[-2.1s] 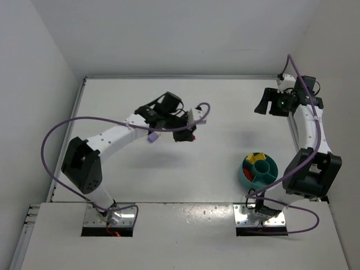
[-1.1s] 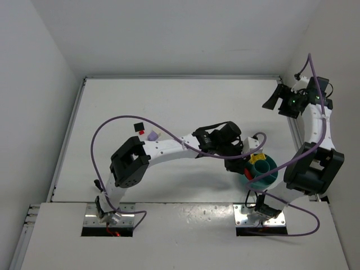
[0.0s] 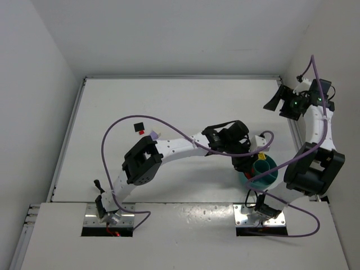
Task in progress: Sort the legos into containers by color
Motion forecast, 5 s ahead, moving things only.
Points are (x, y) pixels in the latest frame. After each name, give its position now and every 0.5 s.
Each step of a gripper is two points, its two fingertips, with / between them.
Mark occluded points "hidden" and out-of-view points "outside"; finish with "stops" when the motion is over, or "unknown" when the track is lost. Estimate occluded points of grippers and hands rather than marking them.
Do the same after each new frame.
small red lego brick: hidden hidden (228, 156) (223, 159) (220, 160) (220, 160) hidden hidden hidden hidden hidden
robot's left gripper: (250, 165)/(251, 172) (239, 145)/(242, 154) (242, 144)/(244, 153) (224, 138)/(227, 144) (216, 148)/(219, 156) (216, 155)/(219, 163) (220, 158)/(222, 165) (222, 160)/(223, 165) (223, 160)/(224, 165) (223, 161)/(224, 164) (211, 168)/(212, 170)

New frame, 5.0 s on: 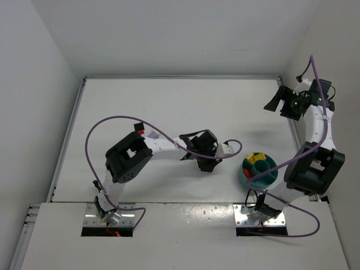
robot's left gripper: (211, 168)/(212, 170) (213, 155)/(213, 158) (232, 159)/(233, 162) (241, 169)/(241, 171) (248, 168)/(248, 170) (249, 168)/(249, 170) (251, 164)/(253, 171) (217, 139)/(220, 144) (138, 120)/(143, 122) (135, 130)/(138, 132) (139, 132)/(143, 135)
robot's right gripper: (266, 108)/(281, 114) (264, 102)/(277, 109) (265, 99)/(277, 106) (265, 99)/(278, 106) (265, 99)/(278, 106) (265, 100)/(278, 106) (265, 100)/(278, 106) (264, 100)/(277, 106) (258, 103)/(271, 108) (255, 104)/(269, 108) (255, 104)/(269, 108)

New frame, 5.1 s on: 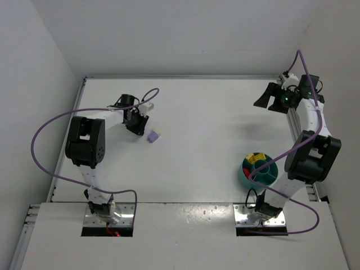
robot's left gripper: (140, 132)/(143, 134) (146, 131)/(148, 133) (146, 136)/(148, 138) (196, 133)/(197, 135) (243, 168)/(244, 171) (253, 173)/(253, 175) (255, 171)/(256, 174) (253, 162)/(254, 168) (231, 151)/(233, 157) (155, 122)/(165, 128) (144, 132)/(154, 136)
robot's right gripper: (255, 104)/(269, 108) (255, 104)/(269, 108) (255, 104)/(269, 108) (255, 104)/(269, 108) (256, 103)/(270, 107) (256, 103)/(270, 108) (256, 104)/(269, 109) (256, 104)/(269, 109) (255, 105)/(269, 109) (248, 107)/(261, 110) (243, 111)/(256, 112)

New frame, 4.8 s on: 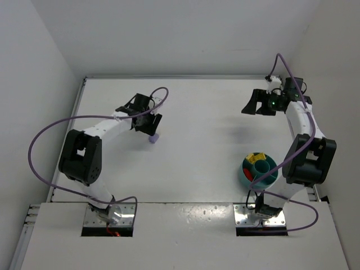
lavender lego brick: (154, 137) (154, 137) hidden hidden (161, 130) (174, 146) (185, 151) (189, 152) stops
white lego brick: (156, 132) (156, 132) hidden hidden hidden (181, 143) (191, 146) (195, 147) stops
robot's left gripper: (144, 128)/(154, 133) (147, 131)/(157, 135) (157, 134)/(162, 137) (158, 130)/(165, 133) (162, 127)/(167, 130) (177, 145)/(178, 148) (191, 148)/(191, 152) (194, 150)/(194, 153) (197, 151)/(196, 154) (197, 151)/(197, 155) (194, 152)/(194, 155)
robot's right gripper: (243, 111)/(256, 112) (242, 113)/(255, 114) (241, 118)/(254, 119) (240, 119)/(253, 120) (239, 120)/(252, 121) (223, 134)/(227, 128) (211, 147)/(211, 137) (204, 148)/(203, 137) (199, 144)/(199, 135) (198, 144)/(198, 136) (199, 147)/(198, 137)

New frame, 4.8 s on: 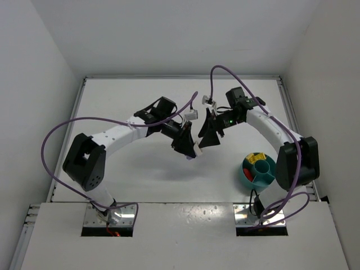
lavender lego brick: (191, 154) (189, 154) (189, 154) (189, 154) (189, 154) (182, 152) (176, 149) (171, 147) stops
white lego brick: (197, 149) (195, 148) (195, 148) (195, 148) (196, 148) (200, 143) (224, 150) (246, 155) (252, 151) hidden hidden
robot's left gripper: (196, 152)/(196, 156) (194, 151)/(193, 155) (194, 151)/(193, 155) (194, 151)/(194, 155) (194, 151)/(194, 154) (187, 150)/(188, 153) (179, 146)/(180, 149) (176, 144)/(176, 147) stops
robot's right gripper: (199, 146)/(198, 136) (200, 148)/(198, 138) (197, 149)/(195, 140) (194, 146)/(193, 140) (193, 146)/(192, 142) (196, 141)/(196, 137) (221, 141)/(224, 136) (246, 147)/(252, 144) (252, 142)/(258, 139) (258, 152)/(264, 148) (258, 162)/(263, 158)

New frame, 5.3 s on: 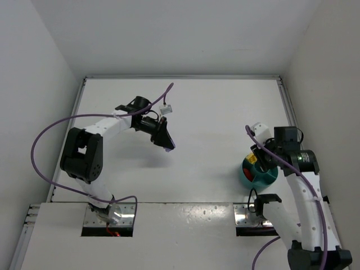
lavender lego brick: (170, 147) (170, 147) (170, 147) (170, 147) (174, 149) (171, 131) (168, 113) (171, 114) (174, 116) (176, 117) (176, 118)
robot's left gripper: (173, 145)/(174, 147) (173, 145)/(174, 148) (174, 145)/(174, 148) (174, 145)/(174, 148) (178, 147)/(178, 150) (182, 140)/(182, 142) (173, 112)/(176, 109) (180, 115)/(181, 111) stops
robot's right gripper: (260, 162)/(265, 158) (260, 160)/(265, 157) (259, 160)/(265, 157) (256, 161)/(268, 155) (239, 151)/(246, 144) (219, 143)/(224, 138) (206, 131)/(210, 132) (190, 122)/(194, 127) (181, 115)/(185, 123) (178, 116)/(181, 122) (177, 113)/(180, 118)

